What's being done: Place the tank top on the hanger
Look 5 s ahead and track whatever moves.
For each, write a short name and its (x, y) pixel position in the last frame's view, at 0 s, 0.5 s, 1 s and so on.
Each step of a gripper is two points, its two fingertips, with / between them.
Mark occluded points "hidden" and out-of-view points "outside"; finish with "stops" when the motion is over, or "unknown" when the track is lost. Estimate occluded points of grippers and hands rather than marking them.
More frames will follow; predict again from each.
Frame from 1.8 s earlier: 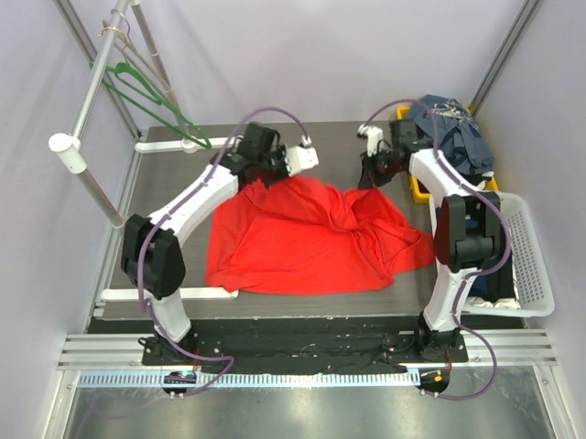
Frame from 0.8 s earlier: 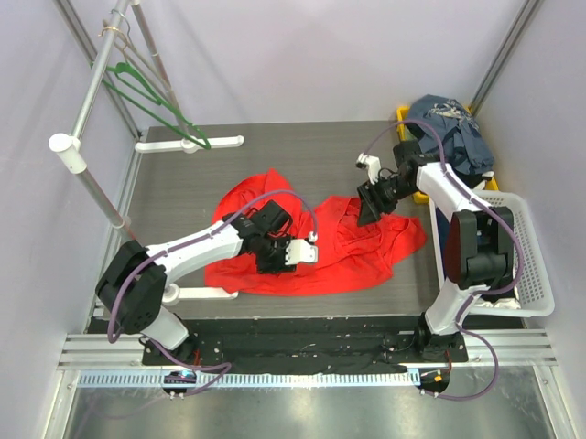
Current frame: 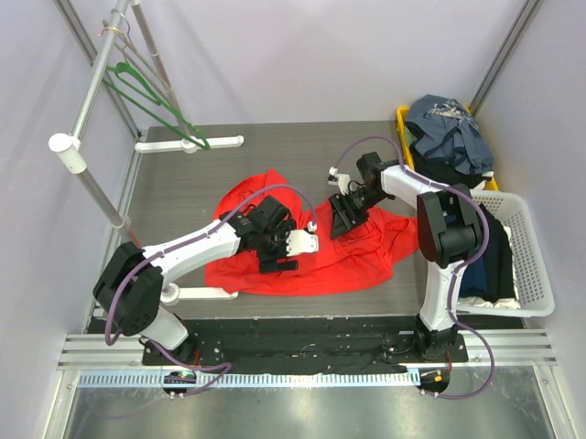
red tank top: (309, 243) (309, 243) (316, 248) (325, 255) (329, 257) (329, 257) (329, 257) (326, 248) (316, 241) (312, 243) (311, 246)
robot's left gripper: (277, 243)/(278, 269) (278, 244)/(279, 270) (279, 246)/(280, 272) (291, 232)/(291, 260) (295, 261)/(287, 288) (296, 285)/(289, 300) (293, 293)/(293, 293) (286, 211)/(286, 211) (259, 169)/(259, 169) (255, 266)/(255, 267) (276, 239)/(276, 244)
robot's right gripper: (332, 238)/(341, 234) (334, 234)/(334, 234) (372, 277)/(373, 275) (366, 255)/(370, 243) (351, 252)/(356, 243) (352, 249)/(353, 249) (354, 250)/(354, 249) (369, 194)/(369, 194) (373, 167)/(373, 167) (378, 254)/(378, 253) (374, 266)/(377, 259)

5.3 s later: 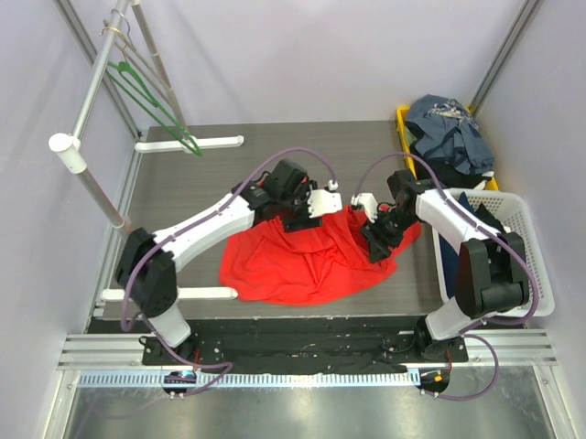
red tank top: (311, 246) (311, 246) (311, 246) (312, 245) (306, 242) (292, 236) (292, 236) (292, 236) (292, 236) (301, 212) (317, 170)
robot's left gripper: (302, 204)/(304, 226) (341, 208)/(339, 233) (344, 214)/(342, 226) (342, 215)/(341, 216) (318, 160)/(318, 160) (271, 126)/(271, 126) (271, 130)/(271, 130) (271, 131)/(271, 131) (270, 132)/(270, 132) (253, 105)/(253, 105) (209, 60)/(209, 60)
robot's right gripper: (372, 261)/(378, 250) (396, 233)/(407, 227) (400, 227)/(412, 222) (399, 227)/(410, 222) (399, 226)/(409, 221) (389, 241)/(400, 236) (373, 244)/(388, 239) (369, 246)/(383, 241) (377, 242)/(378, 242) (383, 184)/(383, 184) (442, 105)/(442, 104)

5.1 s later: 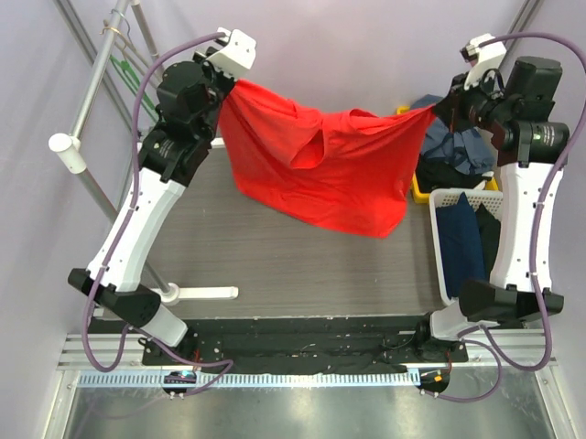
red tank top: (321, 159) (336, 180) (377, 195) (394, 201) (388, 198) (390, 198) (390, 198) (391, 198) (387, 192) (377, 180) (348, 175)
robot's left gripper: (207, 62)/(207, 63) (190, 81)/(190, 81) (151, 57)/(152, 57) (172, 38)/(173, 38) (283, 124)/(302, 150) (342, 147)/(355, 172) (362, 158)/(373, 182) (379, 177)/(383, 193) (376, 183)/(377, 183) (323, 120)/(324, 121) (278, 89)/(278, 89)
robot's right gripper: (435, 108)/(436, 108) (434, 126)/(434, 126) (454, 93)/(454, 93) (456, 58)/(456, 58) (450, 132)/(450, 132) (480, 142)/(480, 142) (482, 143)/(482, 142) (480, 142)/(481, 142) (477, 143)/(477, 143) (479, 136)/(479, 136) (434, 121)/(434, 121)

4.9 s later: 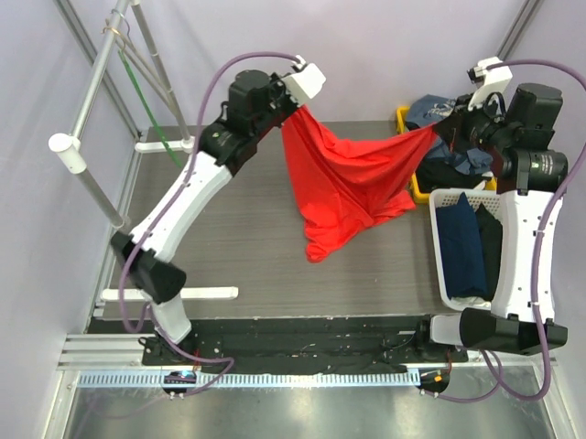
red tank top: (353, 179) (327, 154) (353, 155) (340, 111) (328, 163) (326, 216) stops
robot's left gripper: (286, 90)/(287, 91) (199, 57)/(199, 58) (231, 49)/(231, 49) outside (238, 203)/(238, 203) (237, 251)/(239, 266) (243, 229)/(245, 262) (242, 236)/(247, 266) (249, 229)/(257, 259) (251, 229)/(260, 258) (252, 234)/(259, 263)
robot's right gripper: (438, 126)/(438, 126) (481, 64)/(482, 64) (473, 42)/(474, 42) (493, 21)/(493, 21) (411, 226)/(412, 225) (408, 287)/(416, 273) (396, 251)/(406, 230) (352, 251)/(364, 243) (346, 250)/(357, 246) (348, 250)/(349, 249) (350, 236)/(350, 236)

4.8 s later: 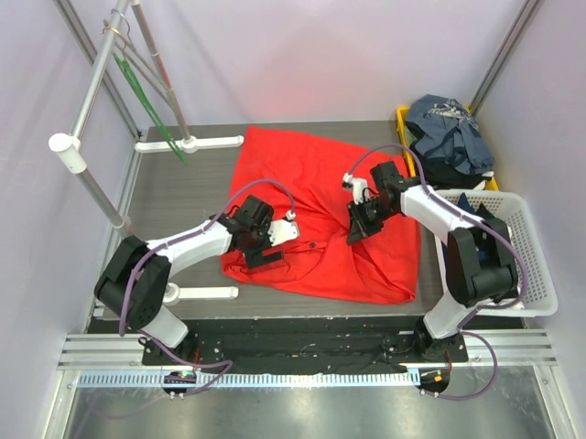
red tank top: (325, 220) (326, 219) (326, 219) (327, 210) stops
robot's left gripper: (252, 232)/(260, 261) (249, 233)/(256, 260) (249, 239)/(251, 247) (265, 177)/(269, 187) (284, 170)/(287, 178) (279, 154)/(288, 171) (212, 155)/(238, 174) (182, 176)/(212, 192) (174, 176)/(207, 191) (178, 177)/(210, 192) (179, 179)/(211, 194)
robot's right gripper: (349, 243)/(349, 243) (351, 237)/(351, 237) (352, 238)/(352, 238) (364, 208)/(364, 208) (388, 200)/(388, 200) (385, 213)/(393, 209) (360, 183)/(380, 173) (280, 191)/(295, 188) (269, 195)/(284, 195) (271, 200)/(287, 200) (276, 198)/(279, 198)

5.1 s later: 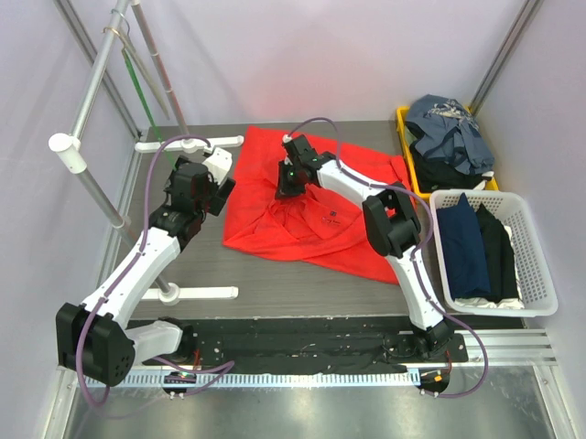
robot's left gripper: (179, 179)/(211, 194) (182, 180)/(214, 195) (206, 186)/(234, 203) (216, 185)/(242, 203) (233, 196)/(253, 220) (235, 240)/(245, 271) (204, 268)/(216, 300) (192, 270)/(208, 301) (188, 265)/(208, 294) stops
robot's right gripper: (277, 199)/(278, 199) (277, 194)/(277, 194) (301, 182)/(302, 182) (314, 211)/(322, 209) (325, 184)/(343, 171) (298, 135)/(316, 116) (228, 175)/(241, 148) (214, 186)/(227, 156) (184, 179)/(200, 148) (172, 164)/(190, 135) (173, 155)/(183, 139)

